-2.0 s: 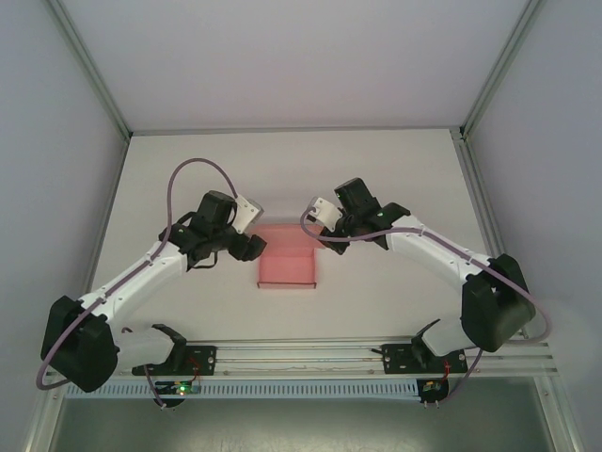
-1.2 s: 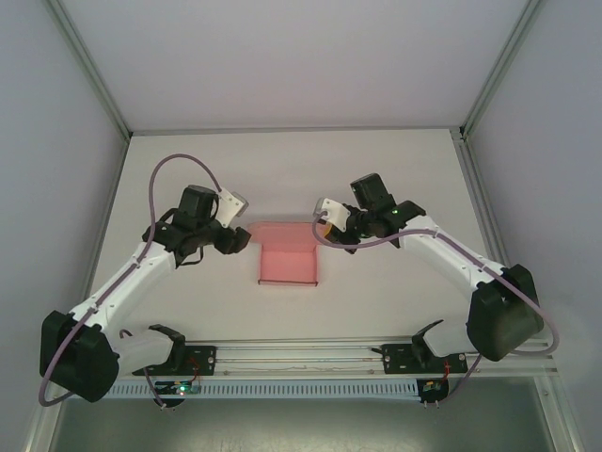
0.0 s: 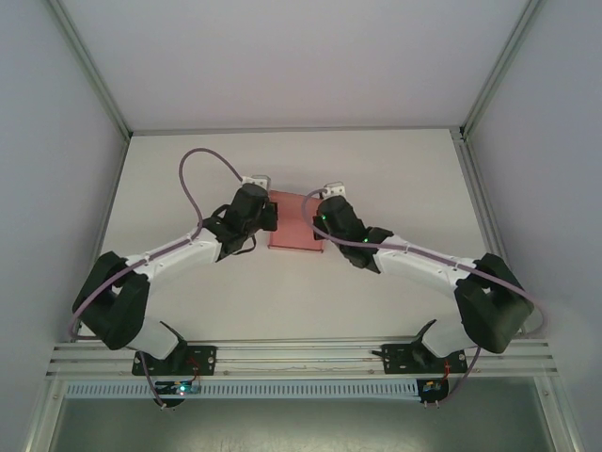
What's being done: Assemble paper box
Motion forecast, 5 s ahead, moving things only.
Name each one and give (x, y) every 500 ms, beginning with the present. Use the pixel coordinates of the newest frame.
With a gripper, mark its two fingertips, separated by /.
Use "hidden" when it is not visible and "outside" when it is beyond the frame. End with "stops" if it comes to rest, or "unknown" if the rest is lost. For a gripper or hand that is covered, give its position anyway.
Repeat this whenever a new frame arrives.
pink paper box: (295, 221) (296, 233) (297, 245) (295, 250) (292, 248) (295, 247) (300, 247) (300, 246) (298, 242) (305, 236) (317, 229)
robot's left gripper: (273, 206)/(273, 206) (275, 216)/(275, 216) (276, 238)/(278, 238) (244, 239)/(276, 243) (250, 235)/(279, 229) (272, 237)/(281, 234) (276, 236)/(278, 235) (275, 237)/(275, 237) (273, 236)/(275, 236) (271, 203)/(296, 218) (295, 213)/(307, 248)
robot's right gripper: (320, 210)/(321, 210) (320, 223)/(320, 223) (327, 244)/(327, 244) (324, 250)/(324, 250) (319, 258)/(319, 257) (312, 278)/(325, 265) (335, 251)/(362, 242) (323, 231)/(346, 234) (309, 233)/(319, 238) (320, 216)/(326, 221) (332, 212)/(336, 222)

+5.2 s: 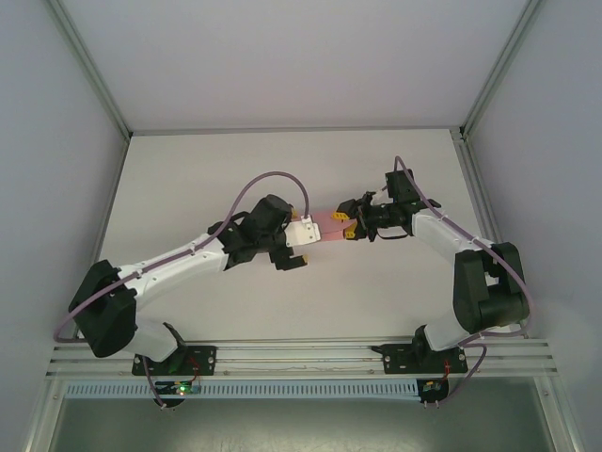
pink paper box: (322, 226) (321, 227) (317, 235) (315, 252) (314, 254) (313, 257) (312, 258) (310, 257) (309, 245) (307, 239) (305, 235)
robot's left gripper: (297, 218)/(306, 254) (298, 222)/(302, 239) (299, 235)/(301, 249) (298, 249)/(298, 261) (296, 253)/(296, 265) (297, 251)/(297, 263) (299, 250)/(299, 261) (298, 247)/(300, 262) (293, 220)/(305, 251) (272, 218)/(291, 243) (277, 225)/(287, 237)
robot's right gripper: (332, 216)/(336, 226) (332, 214)/(337, 228) (365, 183)/(387, 199) (338, 228)/(359, 210) (334, 250)/(344, 238) (342, 244)/(343, 243) (340, 242)/(341, 242) (339, 240)/(339, 240) (340, 238)/(340, 238) (333, 232)/(333, 232) (328, 223)/(329, 223)

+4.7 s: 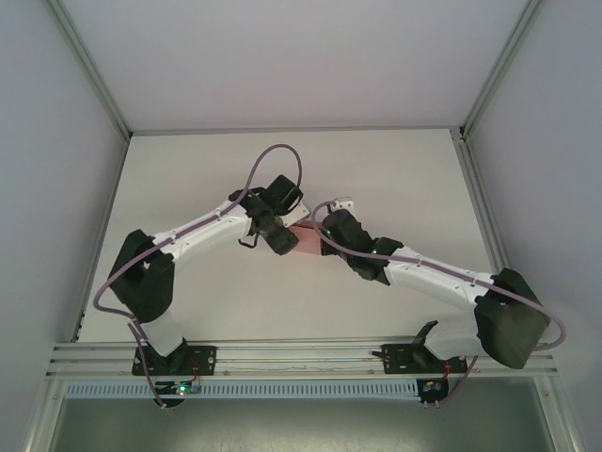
pink paper box: (306, 238) (305, 234) (305, 232) (302, 232) (297, 232) (295, 233) (293, 233) (291, 234) (290, 234) (291, 236) (295, 236)
robot's left gripper: (276, 224)/(290, 242) (277, 225)/(287, 237) (278, 224)/(288, 236) (276, 223)/(290, 237) (266, 211)/(290, 232) (257, 213)/(270, 221) (266, 218)/(266, 218) (264, 218)/(264, 218) (264, 222)/(264, 222) (265, 229)/(265, 229) (271, 225)/(271, 225)
robot's right gripper: (329, 228)/(329, 228) (329, 222)/(329, 222) (328, 221)/(328, 221) (327, 219)/(328, 219) (322, 220)/(323, 220) (320, 220)/(321, 220) (319, 221)/(319, 221) (317, 223)/(317, 223) (316, 222)/(316, 222) (317, 225)/(317, 225) (305, 215)/(327, 214)

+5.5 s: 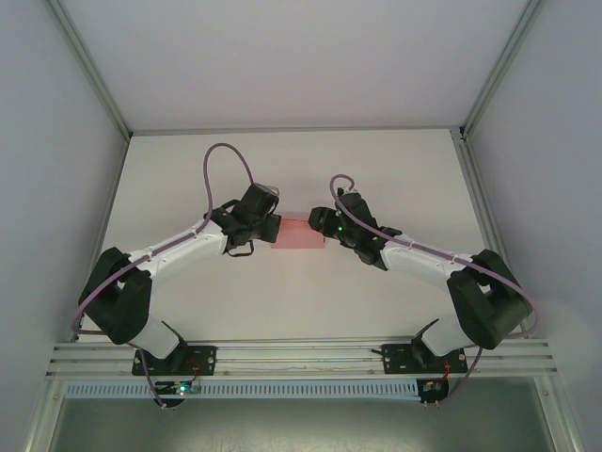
pink paper box: (298, 233) (299, 239) (292, 241) (290, 243) (288, 245) (287, 246) (287, 246) (292, 240) (306, 224) (310, 242) (310, 247)
robot's left gripper: (272, 224)/(272, 224) (259, 237)/(282, 243) (251, 238)/(277, 230) (264, 237)/(269, 234) (265, 230)/(268, 229) (249, 201)/(275, 194) (211, 214)/(244, 207) (206, 225)/(239, 219) (196, 228)/(230, 222) (192, 231)/(227, 224) (179, 218)/(215, 212)
robot's right gripper: (312, 215)/(325, 218) (321, 217)/(325, 219) (316, 220)/(318, 222) (316, 221)/(317, 222) (317, 218)/(317, 218) (299, 207)/(321, 203) (288, 254)/(286, 220) (294, 250)/(290, 232) (310, 227)/(311, 214) (314, 262)/(318, 231) (337, 221)/(366, 194)

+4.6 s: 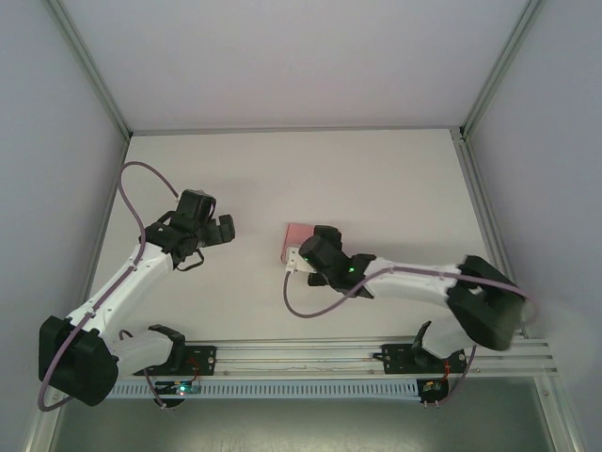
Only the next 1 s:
robot's left gripper: (192, 231)/(226, 224) (173, 217)/(208, 211) (169, 221)/(201, 217)
robot's right gripper: (313, 265)/(317, 233) (362, 202)/(398, 186) (386, 220)/(420, 217)

